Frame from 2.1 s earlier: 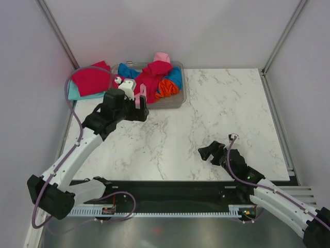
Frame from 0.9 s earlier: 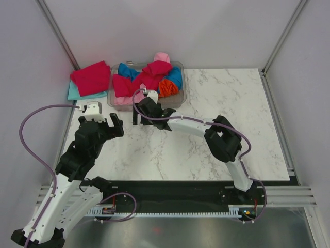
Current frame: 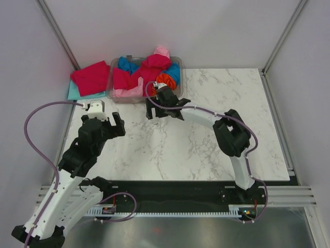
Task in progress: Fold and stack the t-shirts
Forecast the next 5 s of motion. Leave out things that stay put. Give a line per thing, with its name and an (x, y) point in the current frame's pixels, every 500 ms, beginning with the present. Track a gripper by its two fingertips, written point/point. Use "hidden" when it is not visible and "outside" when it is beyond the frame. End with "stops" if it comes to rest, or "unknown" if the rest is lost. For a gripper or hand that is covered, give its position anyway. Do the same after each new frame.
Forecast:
orange t-shirt: (164, 83) (164, 85) (164, 84) (164, 84) (161, 74) (167, 74) (204, 144) (204, 144) (204, 144) (201, 144) (190, 144)
blue t-shirt: (169, 75) (169, 75) (169, 75) (169, 75) (168, 76) (164, 79) (161, 81) stops
crumpled crimson t-shirt: (142, 75) (142, 75) (142, 75) (142, 75) (140, 77) (136, 81) (138, 79) stops
light pink t-shirt: (130, 90) (130, 90) (130, 90) (130, 90) (127, 89) (120, 86) stops
robot's left gripper: (104, 123)/(123, 121) (106, 123)/(124, 121) (106, 123)/(125, 121) (107, 123)/(126, 122) (107, 123)/(126, 122) (108, 123)/(126, 122) (121, 128)/(138, 129) (150, 156)/(163, 158) (160, 159)/(171, 161) (173, 159)/(173, 159) (123, 116)/(123, 116)
robot's right gripper: (147, 115)/(162, 112) (161, 73)/(177, 72) (164, 83)/(175, 82) (165, 84)/(172, 84) (163, 79)/(163, 79) (216, 24)/(217, 24) (219, 126)/(237, 133) (217, 137)/(234, 145) (214, 139)/(230, 146) (214, 141)/(230, 147) (211, 143)/(227, 149)

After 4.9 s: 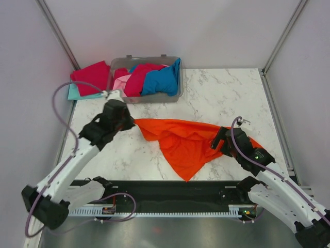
orange t-shirt: (192, 143) (178, 149) (178, 149) (178, 149) (175, 148) (235, 155) (231, 160) (227, 160) stops
robot's left gripper: (134, 121)/(134, 121) (126, 134)/(126, 134) (126, 134)/(126, 134) (126, 134)/(126, 134) (113, 110)/(113, 110) (79, 99)/(82, 100) (154, 145)/(161, 149) (197, 147)/(205, 151) (214, 154)/(214, 154) (162, 134)/(163, 135) (187, 156)/(194, 159)
robot's right gripper: (212, 142)/(228, 148) (194, 151)/(206, 153) (186, 157)/(198, 157) (190, 155)/(190, 155) (206, 115)/(206, 115) (261, 96)/(261, 96) (239, 120)/(239, 120) (244, 123)/(244, 123) (242, 126)/(242, 126) (243, 128)/(243, 128) (239, 129)/(239, 129)

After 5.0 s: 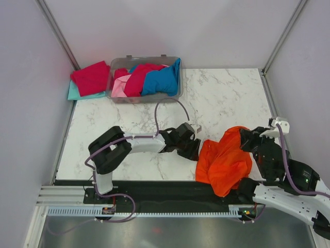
orange t-shirt: (226, 161) (226, 162) (184, 150) (178, 153) (177, 153) (177, 153) (177, 153) (176, 153) (173, 147) (165, 124) (181, 141)
robot's left gripper: (191, 157)/(198, 160) (202, 162)/(202, 162) (142, 141)/(148, 139) (136, 140)/(145, 138) (145, 135)/(157, 137) (155, 139)/(167, 143) (155, 136)/(167, 142) (157, 136)/(164, 139) (156, 114)/(156, 114) (91, 97)/(91, 97) (95, 108)/(95, 108)
robot's right gripper: (240, 129)/(240, 129) (244, 130)/(244, 130) (230, 134)/(230, 134) (223, 139)/(223, 139) (223, 139)/(223, 139) (223, 139)/(223, 139) (223, 139)/(223, 139) (223, 139)/(223, 139) (225, 135)/(225, 135) (250, 106)/(250, 106) (274, 105)/(274, 105)

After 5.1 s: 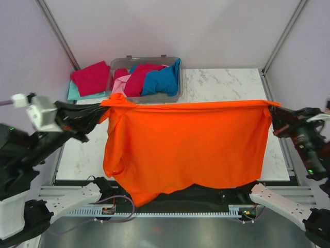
orange t-shirt: (186, 146) (190, 161) (190, 159) (190, 154) (190, 144) (195, 142) (195, 142) (195, 142) (195, 141) (196, 134) (190, 132)
robot's left gripper: (111, 102)/(111, 102) (151, 101)/(164, 108) (138, 119)/(152, 121) (147, 129)/(158, 131) (143, 112)/(155, 112) (137, 121)/(151, 122) (146, 184)/(157, 187) (145, 195)/(156, 196) (160, 195)/(160, 195) (163, 160)/(163, 160) (151, 149)/(151, 149)
robot's right gripper: (270, 104)/(270, 104) (235, 106)/(253, 110) (220, 115)/(239, 119) (212, 123)/(228, 127) (209, 105)/(224, 110) (219, 97)/(236, 102) (225, 120)/(242, 127) (226, 124)/(243, 131) (226, 127)/(244, 134) (232, 139)/(247, 151) (241, 147)/(253, 162)

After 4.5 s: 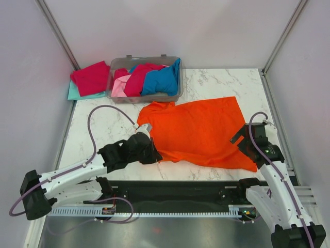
orange t-shirt: (196, 133) (189, 132) (185, 129) (185, 128) (186, 128) (186, 128) (186, 128) (188, 129) (191, 136) stops
robot's left gripper: (162, 158)/(162, 158) (149, 147)/(149, 147) (146, 142)/(146, 142) (147, 140)/(147, 140) (147, 141)/(147, 141) (147, 141)/(147, 141) (146, 140)/(146, 140) (142, 146)/(142, 146) (146, 167)/(146, 167) (151, 157)/(151, 157) (150, 144)/(150, 144)
robot's right gripper: (234, 140)/(249, 152) (240, 147)/(252, 162) (229, 140)/(242, 151) (227, 139)/(240, 151) (228, 146)/(238, 156) (232, 149)/(234, 150) (235, 145)/(235, 145) (250, 144)/(250, 144) (255, 157)/(255, 157) (248, 147)/(248, 147) (244, 138)/(244, 138)

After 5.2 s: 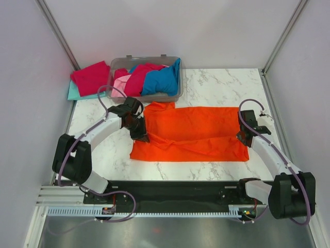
orange t-shirt: (190, 134) (190, 134) (190, 134) (189, 134) (189, 133) (187, 135) (185, 146) stops
robot's left gripper: (149, 142)/(149, 142) (139, 138)/(145, 136) (131, 155)/(139, 151) (133, 157)/(140, 153) (136, 152)/(136, 152) (132, 157)/(132, 157) (126, 166)/(131, 161) (125, 144)/(133, 140) (138, 112)/(145, 111) (142, 111)/(147, 111) (148, 112)/(148, 112)
robot's right gripper: (245, 139)/(245, 139) (243, 129)/(255, 140) (238, 139)/(250, 152) (237, 149)/(244, 161) (240, 156)/(240, 156) (241, 155)/(241, 155) (238, 148)/(244, 160) (236, 130)/(246, 143) (230, 122)/(241, 133) (228, 124)/(239, 134) (221, 117)/(233, 126)

